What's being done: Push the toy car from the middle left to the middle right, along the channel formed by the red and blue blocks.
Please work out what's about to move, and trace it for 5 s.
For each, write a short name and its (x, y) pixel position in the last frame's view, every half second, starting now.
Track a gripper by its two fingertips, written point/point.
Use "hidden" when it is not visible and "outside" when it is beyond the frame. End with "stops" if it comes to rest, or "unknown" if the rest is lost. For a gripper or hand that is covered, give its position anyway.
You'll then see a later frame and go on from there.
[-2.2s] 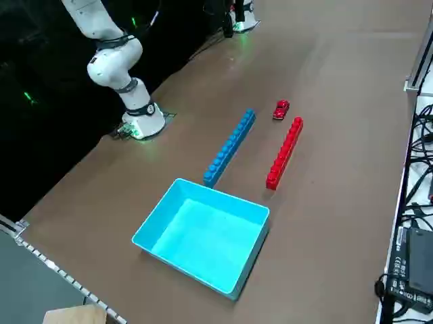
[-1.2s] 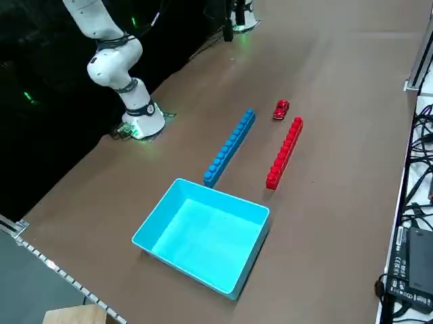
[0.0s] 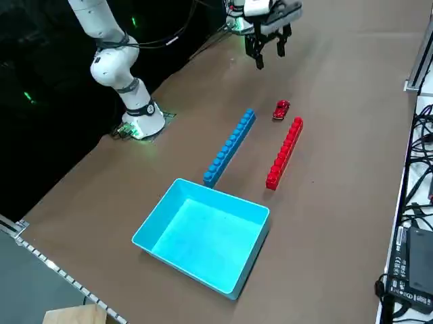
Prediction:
gripper: (260, 68)/(282, 56) (263, 81)/(287, 75) (267, 88)/(289, 88) (269, 94)/(289, 96) (270, 100)/(287, 103) (273, 103)/(290, 105) (273, 106)/(289, 108) (273, 108)/(287, 110) (275, 109)/(285, 110) (276, 107)/(286, 109) (277, 105)/(287, 106)

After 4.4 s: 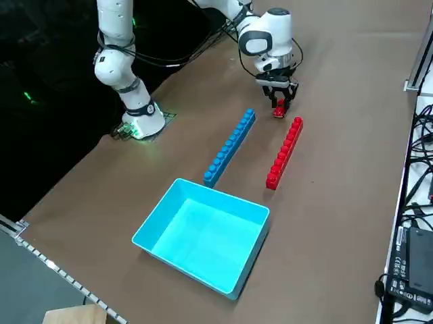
red toy car: (281, 108) (282, 105) (284, 102) (286, 97) (288, 93) (290, 89) (291, 87) (289, 93) (279, 113) (254, 165) (241, 192)
gripper: (275, 107)/(285, 109) (277, 105)/(287, 106) (278, 102)/(288, 103) (281, 97)/(291, 98) (284, 92)/(293, 92) (285, 89)/(295, 89) (286, 87)/(296, 88) (286, 87)/(298, 87) (285, 79)/(304, 81) (288, 62)/(309, 64) (285, 50)/(310, 48)

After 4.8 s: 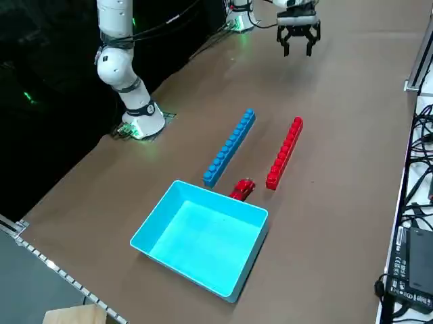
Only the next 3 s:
gripper: (286, 56)/(310, 55) (283, 46)/(308, 41) (280, 42)/(304, 32) (271, 45)/(290, 31) (265, 46)/(279, 31) (245, 45)/(259, 28) (233, 43)/(249, 26)

